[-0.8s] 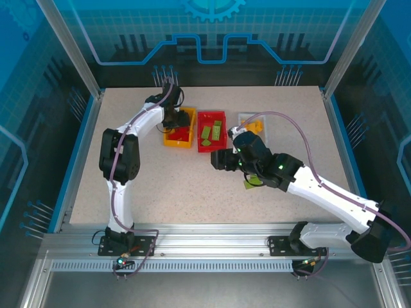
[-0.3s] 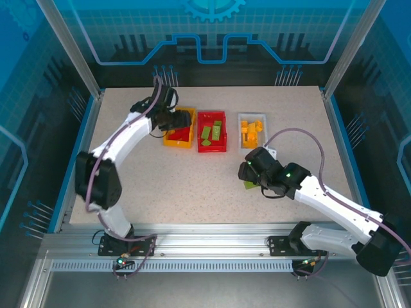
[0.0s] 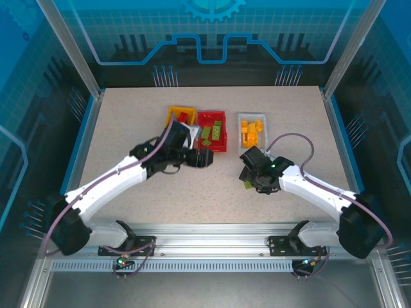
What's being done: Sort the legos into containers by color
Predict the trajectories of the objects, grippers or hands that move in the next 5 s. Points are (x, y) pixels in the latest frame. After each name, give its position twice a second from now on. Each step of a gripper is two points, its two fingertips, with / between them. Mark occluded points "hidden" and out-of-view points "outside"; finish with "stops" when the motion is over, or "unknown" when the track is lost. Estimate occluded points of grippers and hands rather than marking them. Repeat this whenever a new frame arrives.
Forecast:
green rectangular lego brick: (253, 183) (253, 183) (254, 183) hidden hidden (207, 127) (207, 127) (207, 127) (207, 127) hidden hidden
robot's left gripper: (196, 153)/(211, 156) (197, 174)/(211, 177) (196, 171)/(211, 174) (180, 155)/(198, 154) (180, 155)/(198, 153) (193, 159)/(211, 159) (243, 171)/(257, 184) (245, 165)/(257, 178) (250, 169)/(255, 176) (233, 161)/(240, 166) (209, 135)/(217, 137)
robot's right gripper: (247, 176)/(262, 184) (245, 180)/(254, 188) (250, 184)/(255, 188) (207, 145)/(213, 145) (204, 134)/(214, 135) (216, 125)/(228, 126) (267, 170)/(280, 174) (285, 182)/(298, 187) (283, 182)/(297, 187) (267, 177)/(281, 180) (242, 165)/(255, 167)

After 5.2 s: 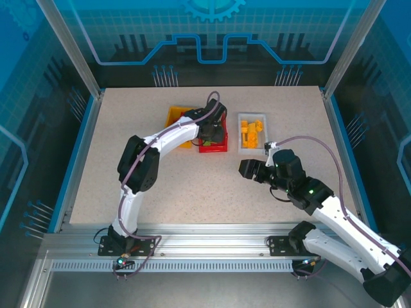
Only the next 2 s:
robot's left gripper: (209, 136)/(218, 137) (202, 133)/(216, 134) (152, 150)/(174, 143) (121, 160)/(145, 155) (129, 150)/(151, 147)
robot's right gripper: (241, 163)/(254, 165) (242, 161)/(256, 163) (259, 147)/(284, 149) (280, 156)/(305, 158) (268, 150)/(291, 149)

